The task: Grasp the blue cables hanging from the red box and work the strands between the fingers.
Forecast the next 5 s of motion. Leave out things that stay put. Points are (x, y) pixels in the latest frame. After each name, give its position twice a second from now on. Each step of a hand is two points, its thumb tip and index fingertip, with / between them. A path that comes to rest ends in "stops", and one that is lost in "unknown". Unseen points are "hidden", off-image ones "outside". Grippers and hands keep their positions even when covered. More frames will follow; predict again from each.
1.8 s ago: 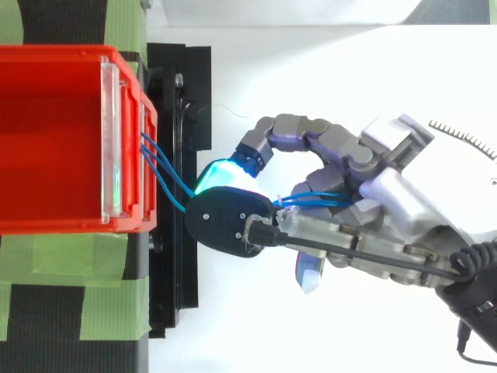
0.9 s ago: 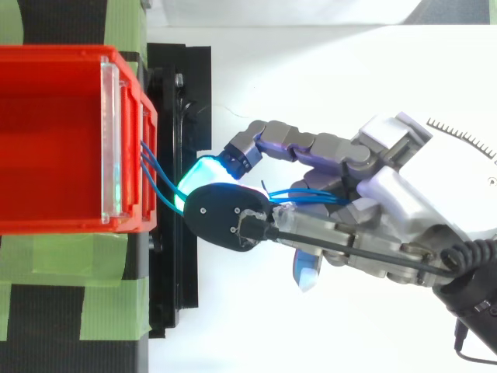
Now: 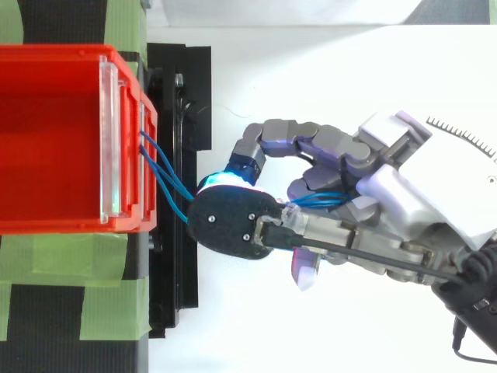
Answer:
blue cables: (235, 211) (235, 202) (234, 204) (233, 202) (232, 200) (231, 198) (231, 198) (231, 197) (231, 197) (232, 195) (235, 191)
five-fingered robot hand: (192, 217)/(204, 223) (189, 198)/(197, 209) (191, 220)/(190, 211) (187, 216)/(186, 207) (184, 213)/(182, 204) (180, 209)/(179, 201) (181, 203)/(177, 202) (182, 199)/(176, 203) (182, 203)/(176, 202) (182, 201)/(176, 200) (186, 197)/(179, 196)

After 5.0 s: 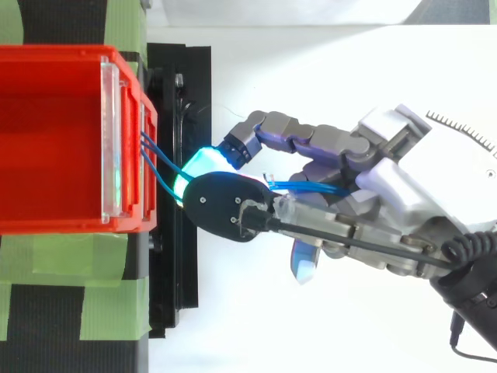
blue cables: (235, 191) (241, 188) (247, 185) (249, 183) (253, 181) (256, 179) (255, 177) (255, 172) stops
five-fingered robot hand: (186, 197)/(179, 196) (200, 191)/(187, 195) (213, 185)/(196, 194) (218, 182)/(199, 193) (221, 179)/(204, 192) (224, 186)/(209, 190) (220, 201)/(210, 187) (222, 192)/(211, 184) (225, 182)/(202, 177) (221, 183)/(193, 174) (219, 187)/(190, 175)

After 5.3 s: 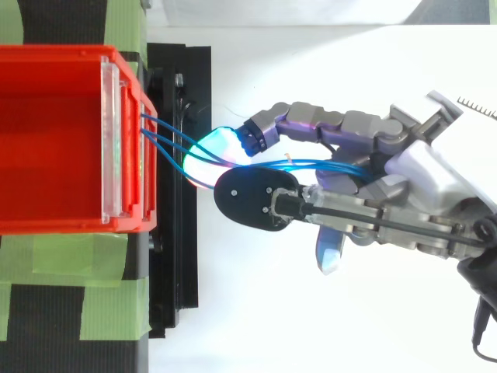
blue cables: (253, 171) (254, 176) (254, 175) (253, 180) (253, 182) (255, 175) (257, 166) (260, 157) (265, 152) (268, 150) (269, 149)
five-fingered robot hand: (218, 190)/(188, 176) (219, 188)/(184, 178) (220, 187)/(182, 179) (222, 193)/(185, 189) (241, 195)/(200, 209) (247, 188)/(207, 207) (249, 178)/(211, 199) (246, 168)/(214, 184) (258, 156)/(223, 162) (287, 137)/(242, 143) (298, 126)/(248, 134)

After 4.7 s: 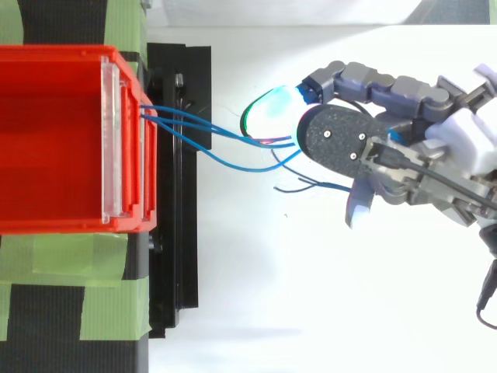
blue cables: (269, 148) (269, 150) (264, 152) (260, 167) (256, 172) (255, 173) (255, 171) (255, 170) (256, 176) (257, 187) (256, 196)
five-fingered robot hand: (299, 130)/(249, 135) (297, 124)/(247, 133) (261, 129)/(228, 143) (243, 173)/(223, 160) (227, 189)/(220, 165) (222, 185)/(216, 162) (223, 180)/(209, 159) (223, 174)/(202, 157) (224, 180)/(206, 165) (225, 194)/(216, 180) (228, 205)/(224, 193)

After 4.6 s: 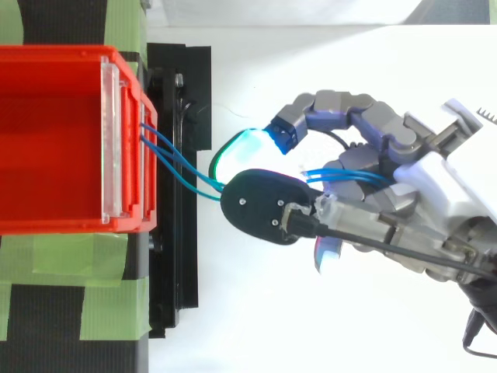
blue cables: (258, 189) (256, 198) (253, 207) (251, 217) (249, 226) (251, 228) (252, 212) (252, 196) (249, 204) (249, 204) (251, 189)
five-fingered robot hand: (225, 197)/(218, 183) (229, 207)/(225, 195) (232, 217)/(232, 206) (236, 227)/(238, 218) (244, 231)/(262, 226) (251, 239)/(258, 228) (240, 238)/(240, 208) (229, 237)/(221, 188) (212, 246)/(213, 203) (210, 236)/(212, 203) (218, 203)/(207, 189)

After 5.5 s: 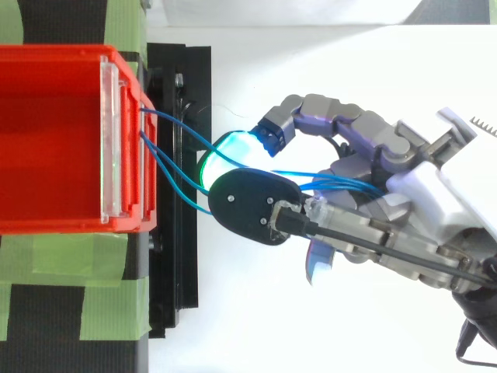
blue cables: (249, 189) (249, 187) (244, 190) (229, 209) (223, 219) (222, 219) (222, 220) (235, 213) (239, 211) stops
five-fingered robot hand: (213, 194)/(205, 188) (212, 191)/(201, 183) (209, 193)/(190, 186) (190, 223)/(165, 211) (180, 247)/(149, 214) (181, 246)/(147, 214) (184, 240)/(148, 217) (202, 230)/(173, 215) (224, 237)/(182, 215) (213, 232)/(187, 213) (213, 217)/(184, 211)

